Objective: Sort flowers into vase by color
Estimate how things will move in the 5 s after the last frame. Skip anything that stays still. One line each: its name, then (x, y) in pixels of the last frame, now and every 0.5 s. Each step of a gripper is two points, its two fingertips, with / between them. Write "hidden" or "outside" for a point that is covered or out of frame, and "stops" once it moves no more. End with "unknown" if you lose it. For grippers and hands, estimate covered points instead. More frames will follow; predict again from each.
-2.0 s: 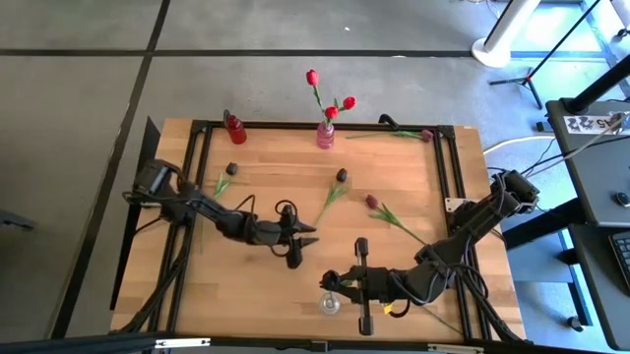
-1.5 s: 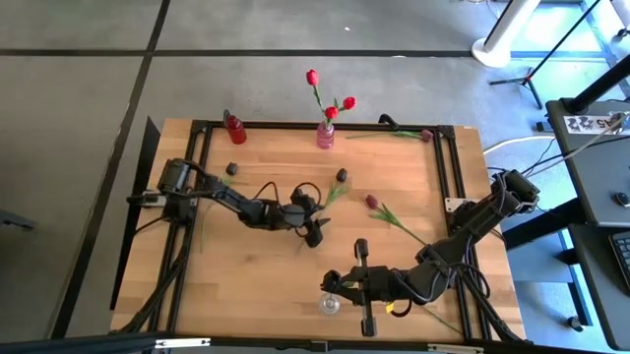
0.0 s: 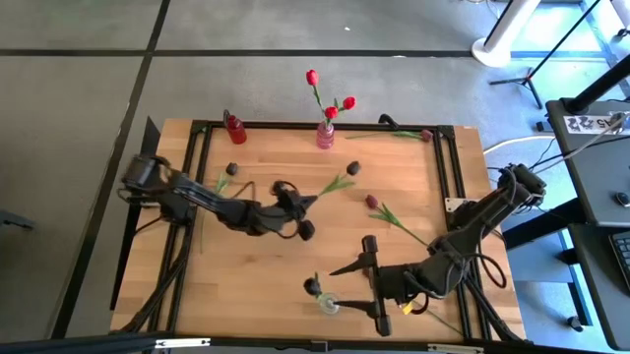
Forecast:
black tulip: (319, 292) (317, 290) (318, 290) (318, 290) (318, 290) (317, 291) (316, 293) (320, 296) (337, 316) (339, 322) (337, 322)
black tulip: (326, 191) (326, 201) (319, 209) (322, 220) (337, 246) (343, 267) (345, 287) (346, 292) (350, 294) (350, 287) (349, 286)
robot's left gripper: (316, 198)/(316, 198) (306, 209)/(306, 209) (296, 222)/(296, 222) (301, 222)/(301, 222) (298, 223)/(297, 233) (262, 216)/(264, 225) (262, 232)/(262, 240) (262, 235)/(261, 242) (261, 237)/(260, 244) (264, 225)/(264, 232) (260, 211)/(261, 217)
robot's right gripper: (334, 302)/(330, 275) (328, 253)/(332, 229) (314, 227)/(319, 206) (304, 218)/(304, 213) (316, 239)/(316, 239) (349, 280)/(349, 279) (339, 296)/(339, 296) (336, 294)/(336, 294) (345, 300)/(345, 300) (341, 291)/(341, 291) (341, 288)/(341, 288)

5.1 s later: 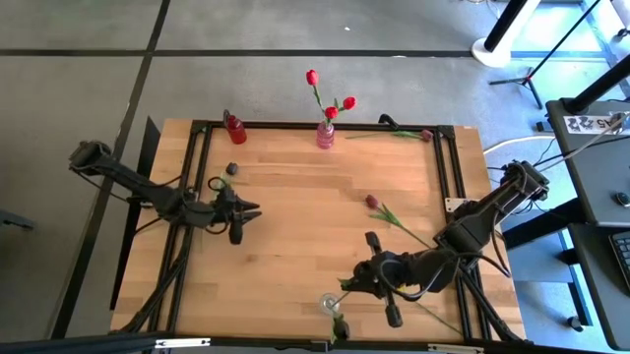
black tulip: (348, 286) (344, 288) (337, 293) (336, 294) (340, 295) (344, 295) (348, 291) stops
black tulip: (218, 195) (218, 195) (218, 195) (221, 194) (228, 191) (238, 196) (257, 236) (267, 275) (285, 281) (303, 288) (315, 291)
robot's left gripper: (260, 207)/(261, 212) (245, 196)/(249, 200) (231, 183)/(236, 186) (221, 178)/(228, 180) (228, 175)/(232, 176) (258, 174)/(258, 174) (265, 228)/(265, 228) (261, 289)/(261, 289) (290, 288)/(290, 288) (299, 292)/(299, 292) (311, 292)/(310, 293)
robot's right gripper: (342, 287)/(342, 287) (339, 290)/(339, 290) (335, 303)/(332, 285) (348, 307)/(342, 282) (366, 321)/(360, 295) (368, 315)/(363, 289) (362, 294)/(361, 269) (359, 270)/(360, 245) (362, 264)/(364, 239) stops

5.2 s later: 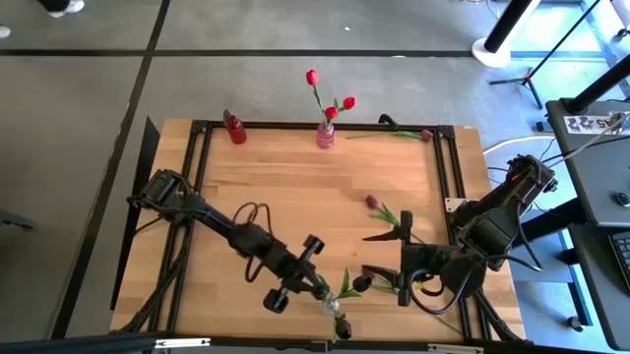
black tulip: (319, 292) (315, 289) (310, 286) (307, 282) (308, 279) (309, 275) (309, 272) stops
maroon tulip: (399, 224) (399, 224) (399, 224) (399, 224) (399, 224) (399, 224) (399, 224) (389, 217) (336, 204) (311, 206) (304, 209)
robot's left gripper: (322, 293)/(321, 294) (328, 283)/(322, 293) (310, 272)/(303, 284) (314, 272)/(304, 289) (312, 263)/(302, 282) (276, 200)/(274, 219) (267, 205)/(266, 219) (262, 210)/(260, 223) (261, 210)/(258, 224) (289, 221)/(287, 238) (304, 204)/(306, 221)
robot's right gripper: (362, 265)/(364, 240) (368, 263)/(370, 239) (374, 235)/(380, 214) (371, 229)/(378, 209) (375, 227)/(382, 207) (388, 208)/(399, 193) (375, 207)/(385, 197) (372, 201)/(372, 200) (318, 193)/(318, 192) (303, 200)/(303, 199) (300, 208)/(300, 207)

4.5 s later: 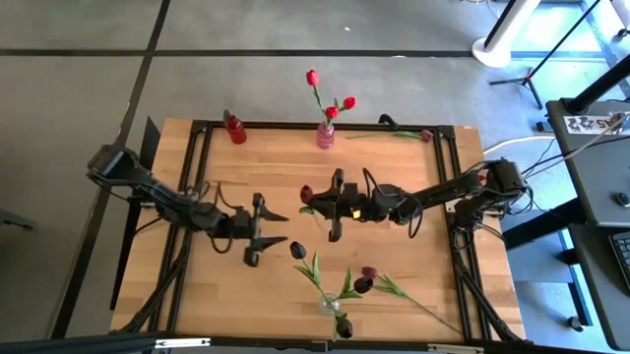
maroon tulip: (311, 206) (304, 209) (305, 205) (272, 164) (229, 114) (215, 91) (218, 86) (222, 91) (227, 98) (232, 105) (232, 105)
robot's left gripper: (289, 221)/(287, 238) (304, 204)/(306, 221) (313, 198)/(314, 211) (305, 191)/(305, 192) (228, 105)/(229, 105) (206, 80)/(207, 80) (217, 82)/(217, 82) (219, 98)/(226, 100) (215, 118)/(225, 123) (258, 162)/(260, 171) (275, 207)/(272, 218)
robot's right gripper: (303, 200)/(303, 199) (300, 208)/(300, 207) (301, 205)/(301, 204) (305, 209)/(308, 191) (315, 220)/(319, 197) (318, 203)/(326, 181) (319, 198)/(329, 177) (320, 197)/(330, 178) (324, 204)/(333, 185) (357, 239)/(362, 222) (382, 286)/(388, 276)

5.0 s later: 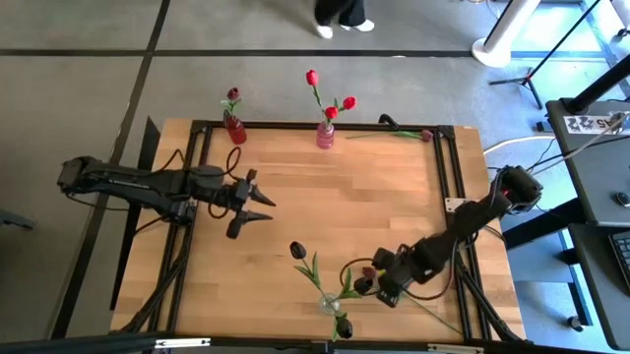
maroon tulip: (402, 293) (404, 292) (364, 250) (321, 213) (300, 199) (293, 202) (293, 201) (286, 190) (257, 154) (227, 120) (197, 86)
robot's left gripper: (275, 207)/(272, 218) (270, 226)/(264, 238) (270, 218)/(267, 230) (269, 197)/(269, 212) (282, 196)/(282, 212) (288, 200)/(288, 216) (300, 196)/(301, 212) (300, 195)/(300, 196) (256, 140)/(256, 140) (197, 92)/(198, 92) (200, 82)/(201, 82)
robot's right gripper: (382, 286)/(388, 276) (379, 277)/(381, 273) (347, 243)/(347, 242) (297, 193)/(297, 192) (290, 196)/(290, 196) (289, 195)/(289, 195) (289, 193)/(289, 193) (288, 195)/(290, 189) (301, 212)/(307, 189) (307, 232)/(313, 208) (306, 232)/(313, 208)

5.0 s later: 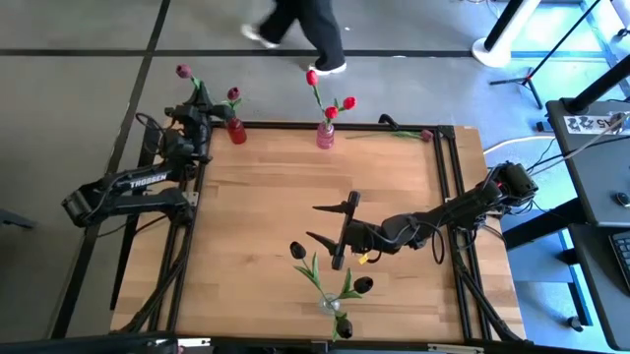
maroon tulip: (197, 86) (200, 87) (210, 91) (209, 96) (215, 91) stops
robot's left gripper: (200, 82)/(201, 82) (202, 84)/(202, 84) (210, 89)/(210, 89) (206, 92)/(214, 93) (207, 107)/(219, 111) (222, 132)/(231, 138) (252, 163)/(255, 172) (258, 178)/(259, 188) (258, 183)/(259, 193) stops
robot's right gripper: (306, 232)/(313, 208) (306, 232)/(313, 208) (306, 231)/(313, 208) (307, 229)/(314, 206) (308, 213)/(318, 193) (313, 190)/(323, 173) (374, 161)/(390, 152) (388, 124)/(404, 127) (384, 129)/(394, 134) (389, 131)/(393, 134) (397, 140)/(398, 140)

